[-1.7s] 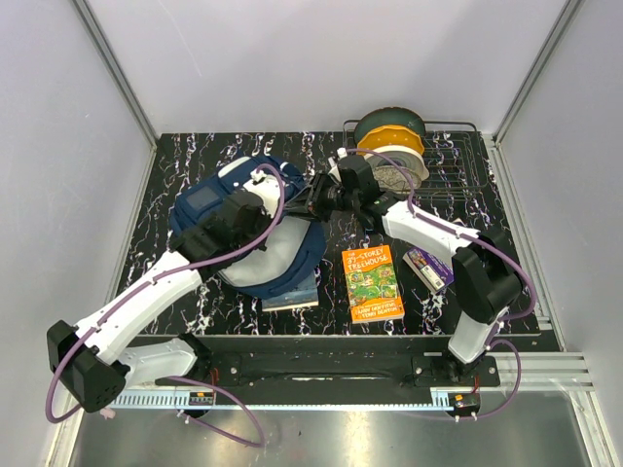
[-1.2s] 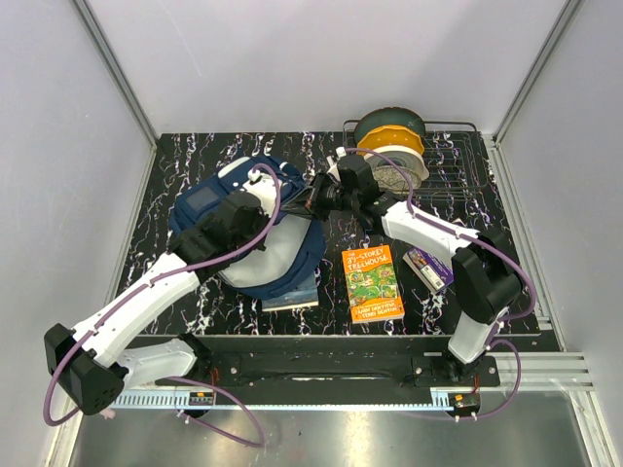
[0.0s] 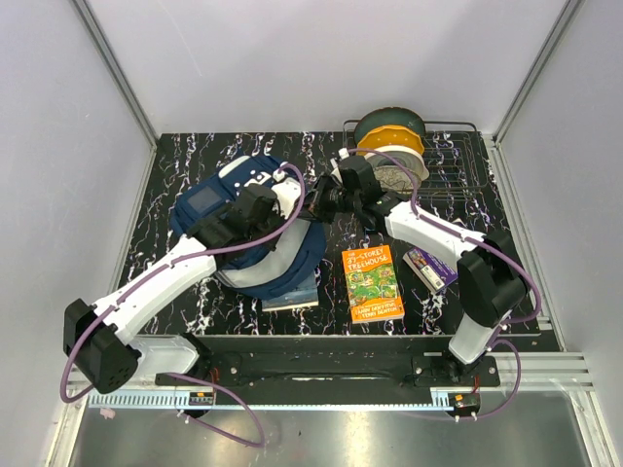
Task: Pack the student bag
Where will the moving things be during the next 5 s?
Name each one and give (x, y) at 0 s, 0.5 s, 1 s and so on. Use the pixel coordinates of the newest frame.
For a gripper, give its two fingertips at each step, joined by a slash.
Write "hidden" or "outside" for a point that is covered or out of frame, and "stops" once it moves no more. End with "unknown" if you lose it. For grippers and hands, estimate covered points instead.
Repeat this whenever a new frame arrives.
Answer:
orange Treehouse book: (373, 284) (373, 284) (373, 284) (373, 284) (373, 284) (371, 283) (365, 281) (362, 281) (362, 281) (364, 275) (365, 268)
left gripper: (301, 211)/(296, 217) (315, 221)/(309, 239) (328, 230)/(323, 261) (346, 244)/(340, 281) (358, 250)/(353, 287) (364, 249)/(360, 288) (364, 245)/(359, 281) (363, 244)/(358, 278) (363, 243)/(358, 277) (361, 240)/(360, 269) (359, 237)/(362, 259)
right gripper: (301, 206)/(303, 213) (328, 226)/(339, 237) (356, 246)/(376, 261) (377, 262)/(400, 280) (383, 272)/(404, 289) (380, 277)/(401, 294) (377, 283)/(394, 295) (375, 286)/(390, 295) (375, 286)/(387, 295) (376, 279)/(386, 287) (378, 271)/(384, 279)

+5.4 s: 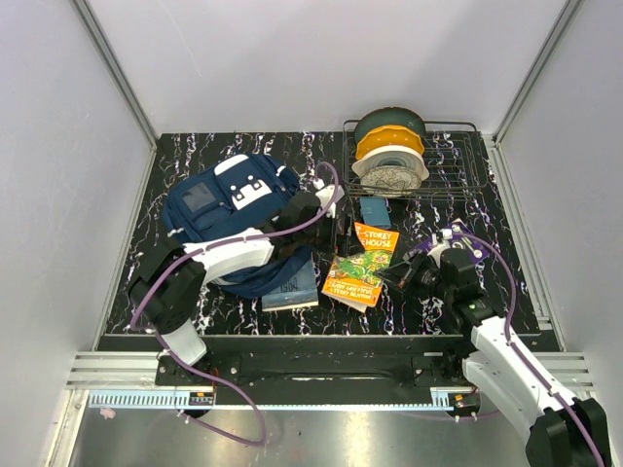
orange Treehouse book: (361, 266) (355, 261) (351, 260) (333, 230) (330, 215) (329, 207) (328, 204) stops
left gripper: (356, 235)/(363, 253) (356, 236)/(363, 245) (352, 235)/(357, 242) (331, 206)/(333, 212) (326, 192)/(326, 197) (324, 185)/(323, 190) (322, 182)/(321, 187) (321, 182)/(320, 187) (316, 182)/(314, 187) (314, 183)/(312, 188) (311, 185)/(309, 190)
right gripper: (374, 272)/(380, 278) (368, 270)/(373, 275) (367, 268)/(375, 279) (357, 259)/(368, 275) (338, 248)/(349, 268) (325, 236)/(335, 258) (321, 233)/(329, 253) (320, 235)/(327, 254) (320, 235)/(327, 252) (322, 235)/(328, 247) (327, 235)/(331, 243)

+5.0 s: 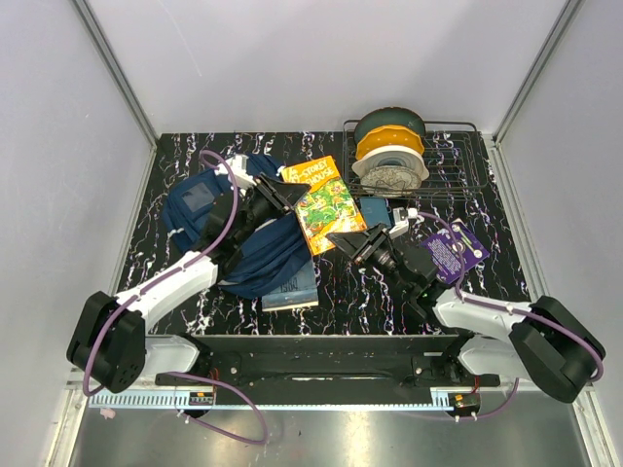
orange Treehouse book: (324, 204) (326, 201) (325, 201) (322, 202) (316, 195) stops
left gripper: (311, 185)/(309, 190) (322, 193)/(319, 198) (321, 192)/(319, 197) (315, 188)/(314, 193) (311, 180)/(309, 185) stops
right gripper: (327, 234)/(331, 242) (330, 231)/(333, 237) (332, 233)/(336, 240) (334, 235)/(339, 243) (336, 233)/(342, 246) (326, 220)/(334, 235) (328, 218)/(332, 227) stops

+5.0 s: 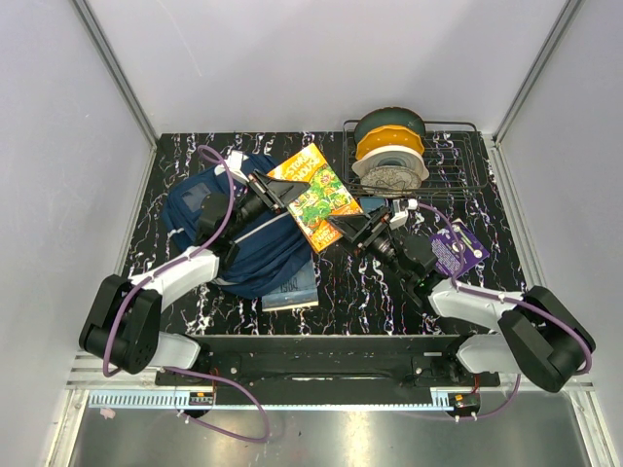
orange Treehouse book: (315, 197) (316, 197) (317, 198) (322, 202) (337, 209) (358, 218) (372, 225) (371, 228) (371, 232) (358, 236) (341, 240)
left gripper: (310, 183)/(308, 188) (311, 182)/(309, 187) (311, 183)/(310, 188) (308, 190)/(305, 196) (304, 202)/(298, 217) (298, 218)/(290, 247) (294, 231)/(284, 266) (292, 236)/(281, 266) (290, 242)/(278, 266) (281, 227)/(272, 243) (269, 205)/(264, 211)
right gripper: (326, 217)/(330, 223) (325, 215)/(329, 221) (326, 218)/(330, 224) (331, 221)/(335, 226) (344, 226)/(348, 232) (363, 234)/(367, 240) (375, 240)/(378, 246) (374, 243)/(378, 249) (373, 245)/(377, 251) (362, 248)/(366, 254) (348, 251)/(352, 256)

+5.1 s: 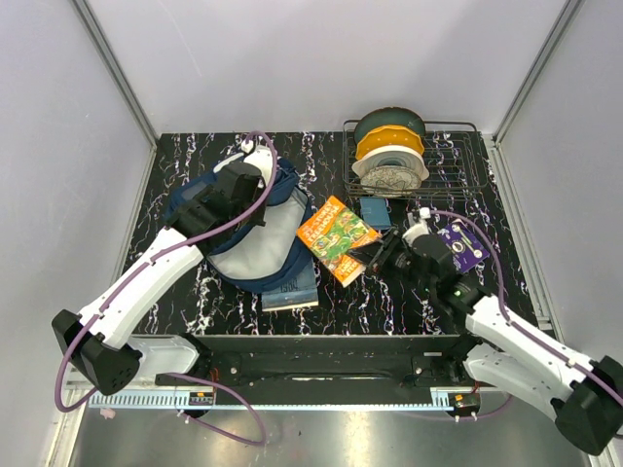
orange Treehouse book: (339, 240) (306, 245) (284, 222) (259, 207) (251, 201) hidden (250, 210) stops
left gripper: (268, 202)/(263, 207) (268, 201)/(263, 206) (268, 197)/(263, 202) (266, 195)/(261, 200) (265, 194)/(260, 198) (263, 194)/(258, 199) (260, 194)/(255, 199) (255, 196)/(250, 201) (253, 196)/(248, 201) stops
right gripper: (347, 251)/(350, 256) (318, 250)/(322, 254) (292, 225)/(295, 230) (271, 210)/(275, 216) (263, 209)/(267, 214) (263, 210)/(267, 220) (269, 211)/(275, 232) (272, 216)/(278, 236) (268, 232)/(273, 240) (260, 229)/(265, 234) (265, 230)/(269, 235)

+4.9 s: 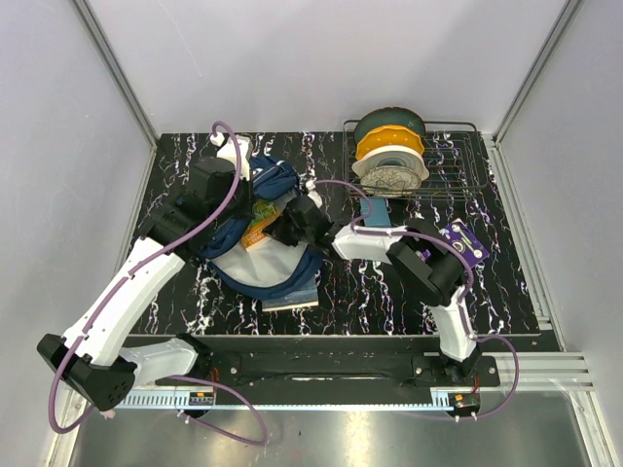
navy blue backpack: (249, 226) (249, 226) (249, 226) (248, 226) (249, 225) (245, 209) (242, 202) stops
left gripper: (250, 199)/(245, 204) (250, 199)/(245, 204) (251, 199)/(246, 204) (244, 201)/(239, 206) (236, 200)/(233, 209) (235, 194)/(241, 223) (248, 222)/(258, 261) (268, 243)/(275, 283) (278, 247)/(284, 285) (282, 251)/(286, 289) (278, 255)/(282, 292)
right gripper: (263, 230)/(267, 234) (273, 233)/(277, 237) (263, 229)/(267, 234) (269, 233)/(279, 241) (295, 236)/(310, 249) (308, 261)/(317, 272) (307, 270)/(318, 282) (302, 270)/(316, 281) stops

